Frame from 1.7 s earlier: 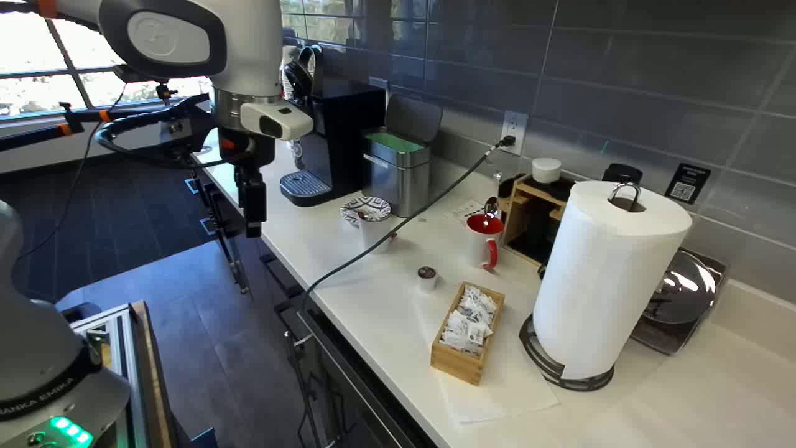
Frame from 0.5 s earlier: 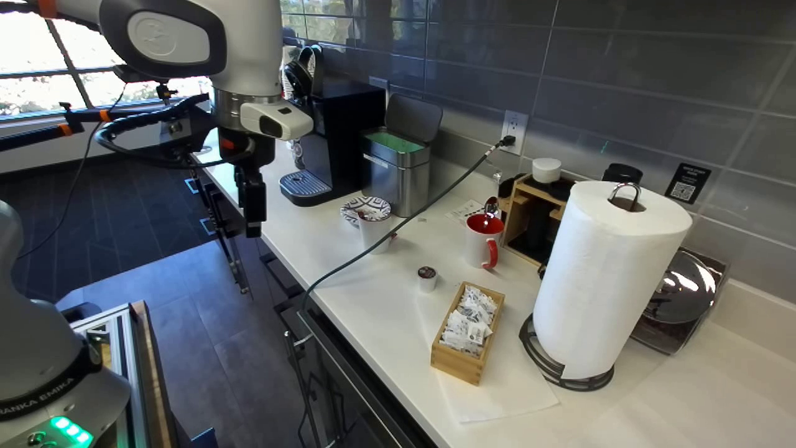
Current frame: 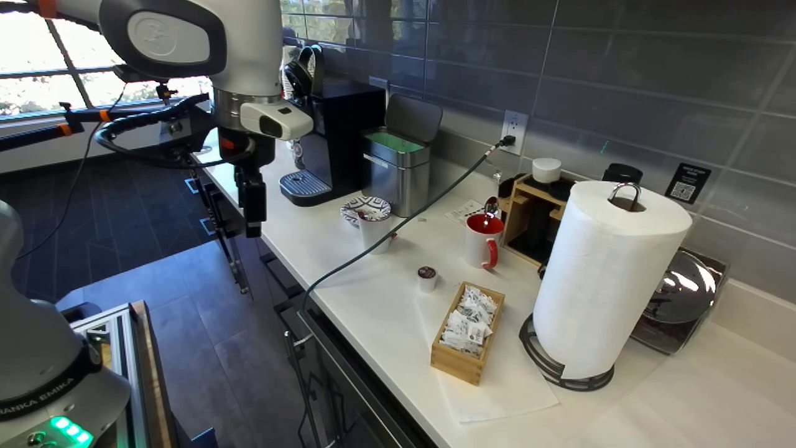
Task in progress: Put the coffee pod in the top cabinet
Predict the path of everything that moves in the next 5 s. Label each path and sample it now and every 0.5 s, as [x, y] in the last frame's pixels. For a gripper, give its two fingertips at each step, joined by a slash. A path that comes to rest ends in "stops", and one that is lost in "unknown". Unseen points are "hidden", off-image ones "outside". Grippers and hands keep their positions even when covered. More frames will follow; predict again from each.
gripper: [255, 237]/[246, 210] [312, 227]/[306, 198] [373, 253]/[363, 228] [417, 265]/[404, 245] [414, 263]/[402, 241] [420, 259]/[409, 238] [433, 289]/[426, 263] [437, 286]/[433, 267] [437, 285]/[433, 261] stops

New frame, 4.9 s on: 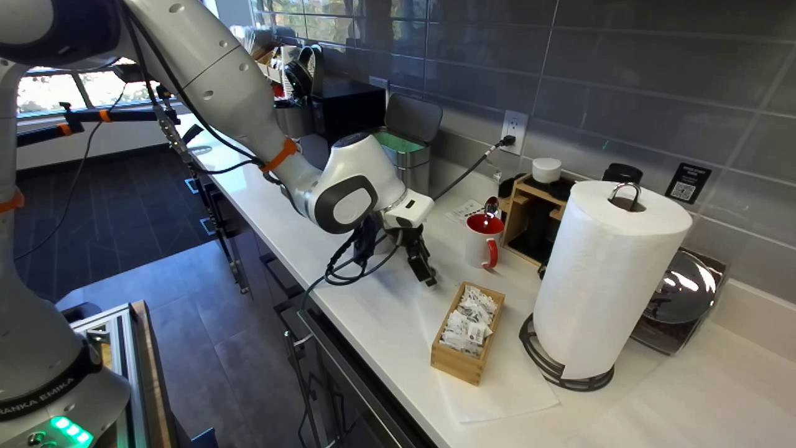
white coffee pod with dark lid: [427, 279] [427, 279] [427, 279] [428, 281] [430, 283] [435, 249] [453, 218] [472, 201] [464, 169] [452, 141] [464, 89]
gripper: [432, 282]/[425, 258] [435, 283]/[428, 259] [434, 282]/[427, 259] [434, 281]/[429, 266] [438, 282]/[433, 268] [438, 246]/[431, 230] [466, 226]/[459, 205] [484, 212]/[476, 187] [475, 178]/[463, 153] [456, 168]/[444, 141] [471, 109]/[457, 80]

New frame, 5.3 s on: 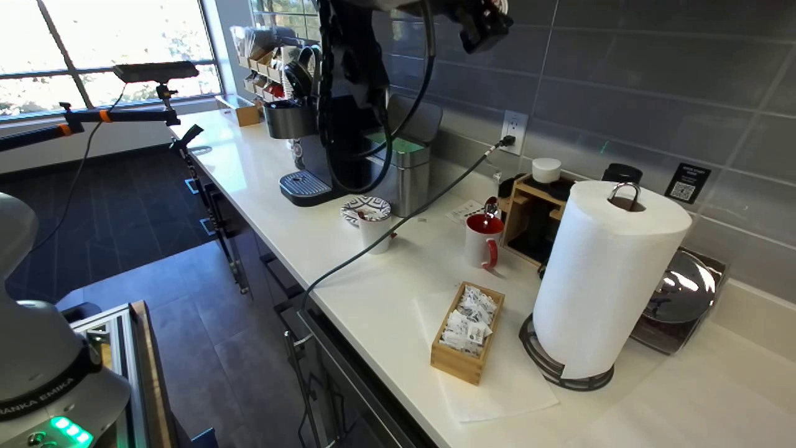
gripper: [502, 31]/outside outside outside outside outside outside outside outside outside outside outside

